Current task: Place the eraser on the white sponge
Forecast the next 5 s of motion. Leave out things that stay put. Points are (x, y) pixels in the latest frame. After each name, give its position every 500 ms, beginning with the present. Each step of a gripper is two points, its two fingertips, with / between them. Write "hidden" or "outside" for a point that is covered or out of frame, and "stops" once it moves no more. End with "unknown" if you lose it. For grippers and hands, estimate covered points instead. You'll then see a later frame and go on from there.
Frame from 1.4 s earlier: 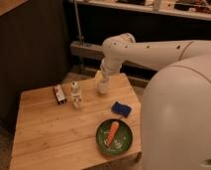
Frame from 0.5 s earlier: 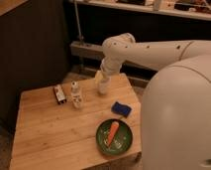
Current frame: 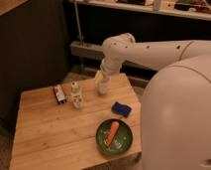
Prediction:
robot's right gripper: (94, 82)/(113, 72) (94, 82)/(113, 72) (94, 81)/(113, 72) (85, 72)/(101, 62) (73, 70)/(89, 60) (64, 75)/(80, 63) (66, 75)/(80, 66) (68, 75)/(80, 68) (67, 77)/(79, 70) (65, 81)/(76, 73) (63, 83)/(74, 76)

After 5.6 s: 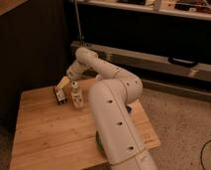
robot's right gripper: (57, 88)/(68, 79) (55, 90)/(65, 81) (54, 91)/(64, 83) (55, 93)/(65, 85) (55, 95)/(64, 87) (54, 97)/(64, 87) (53, 98)/(64, 87) (54, 98)/(65, 88) (54, 99)/(65, 88) stops

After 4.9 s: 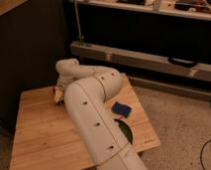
black eraser with white label: (60, 95) (60, 95) (60, 95) (59, 94) (59, 93) (60, 92) (64, 83) (70, 75) (77, 69) (88, 70) (103, 73)
robot's right gripper: (54, 100)/(65, 88) (55, 100)/(65, 88) (55, 100)/(65, 88) (56, 99)/(64, 90) (57, 99)/(64, 90) (59, 98)/(64, 91) (63, 86)/(64, 85) (75, 76)/(76, 76) (82, 73)/(82, 73) (91, 74)/(92, 74) (106, 77)/(107, 77)

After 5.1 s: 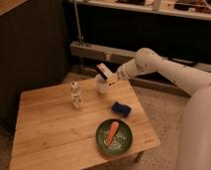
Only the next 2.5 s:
black eraser with white label: (106, 74) (111, 77) (111, 77) (118, 83) (125, 89) (131, 94)
robot's right gripper: (108, 78)/(109, 77) (112, 81)/(113, 81) (112, 81)/(113, 81) (116, 83)/(117, 83) (128, 92)/(129, 92) (134, 98)/(135, 98)

